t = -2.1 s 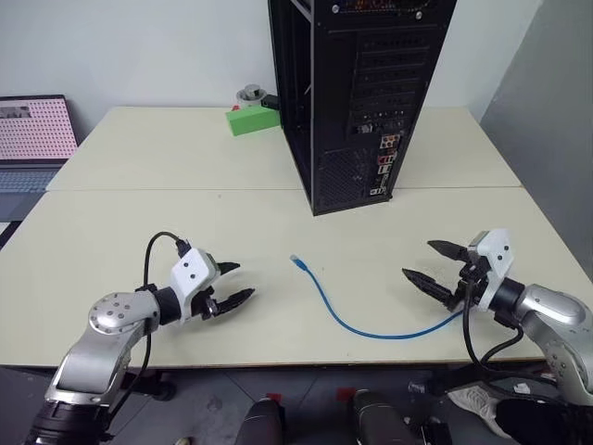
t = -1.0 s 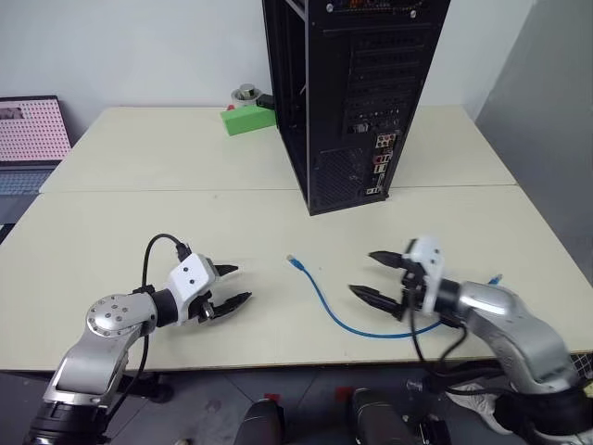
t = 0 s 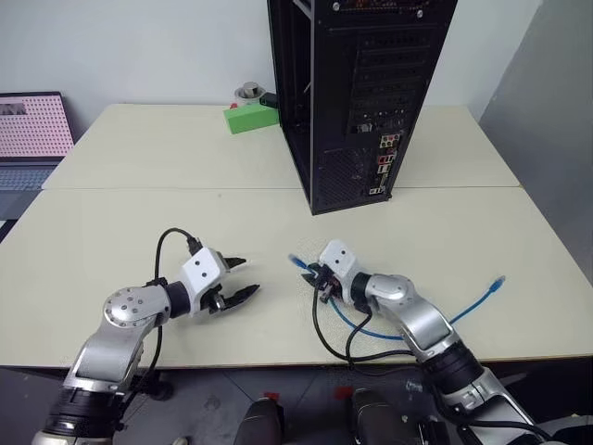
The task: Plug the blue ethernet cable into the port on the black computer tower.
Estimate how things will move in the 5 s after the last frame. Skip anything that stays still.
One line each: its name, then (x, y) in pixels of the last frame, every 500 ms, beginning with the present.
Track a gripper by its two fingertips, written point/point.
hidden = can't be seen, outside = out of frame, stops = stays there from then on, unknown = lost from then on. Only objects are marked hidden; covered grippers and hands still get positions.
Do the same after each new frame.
blue ethernet cable: (395, 313) (400, 310) (408, 309) (410, 309) (412, 310) (422, 316) (428, 316) (429, 313) (434, 307) (451, 287) (465, 270)
left gripper: (246, 261)/(259, 286) (264, 259)/(275, 285) (294, 265)/(297, 294) (293, 273)/(296, 293) (297, 279)/(297, 287) (314, 281)/(310, 291) (325, 270)/(320, 281) (326, 264)/(321, 275) (322, 256)/(324, 269) (314, 231)/(335, 248) (308, 208)/(346, 228)
right gripper: (308, 266)/(301, 275) (306, 270)/(305, 274) (308, 275)/(307, 279) (310, 276)/(310, 280) (315, 277)/(315, 285) (340, 266)/(335, 296) (334, 268)/(325, 287) (329, 269)/(322, 281) (338, 257)/(333, 265) (369, 217)/(364, 223) (396, 179)/(390, 184)

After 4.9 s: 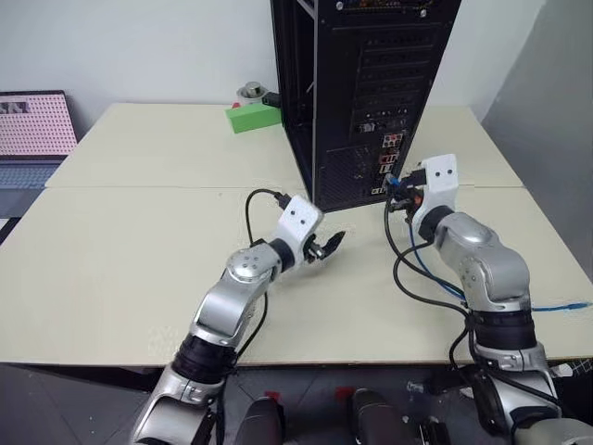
blue ethernet cable: (465, 271) (461, 263) (459, 262) (457, 262) (457, 262) (459, 263) (458, 263) (457, 261) (457, 261) (452, 259) (457, 261)
left gripper: (308, 210)/(345, 231) (313, 195)/(353, 212) (312, 194)/(351, 211) (312, 194)/(351, 211) (312, 194)/(351, 212) (312, 196)/(351, 214) (311, 197)/(350, 216) (311, 197)/(350, 216) (311, 197)/(350, 216) (311, 197)/(350, 216) (296, 196)/(335, 215)
right gripper: (396, 182)/(390, 186) (395, 165)/(389, 172) (390, 164)/(385, 171) (389, 164)/(383, 171) (388, 163)/(383, 170) (390, 164)/(385, 171) (391, 164)/(385, 171) (389, 162)/(384, 168) (389, 161)/(384, 167) (386, 160)/(379, 167) (407, 171)/(384, 182)

